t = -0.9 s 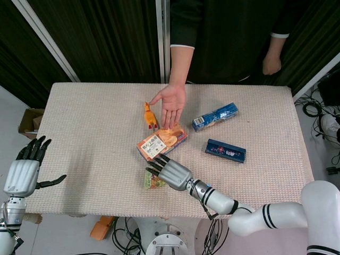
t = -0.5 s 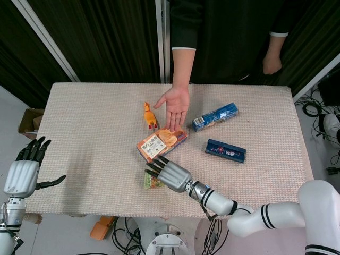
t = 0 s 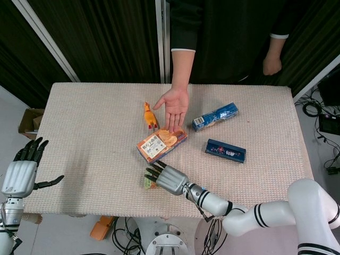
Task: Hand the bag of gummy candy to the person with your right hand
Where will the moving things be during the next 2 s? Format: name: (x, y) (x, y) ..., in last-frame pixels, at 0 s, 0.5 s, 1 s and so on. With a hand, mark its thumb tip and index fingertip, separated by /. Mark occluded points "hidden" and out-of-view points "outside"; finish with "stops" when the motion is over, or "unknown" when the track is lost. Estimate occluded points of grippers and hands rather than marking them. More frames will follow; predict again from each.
green bag of gummy candy: (155, 178) (157, 177) (162, 164) (175, 133) (188, 114)
right robot hand: (161, 185)/(145, 176) (161, 182)/(148, 175) (164, 167)/(154, 160) (178, 134)/(170, 125) (190, 115)/(183, 105)
human hand on the left: (153, 109)/(166, 130) (154, 110)/(167, 131) (154, 112)/(168, 132) (156, 113)/(171, 133) (158, 115)/(174, 134)

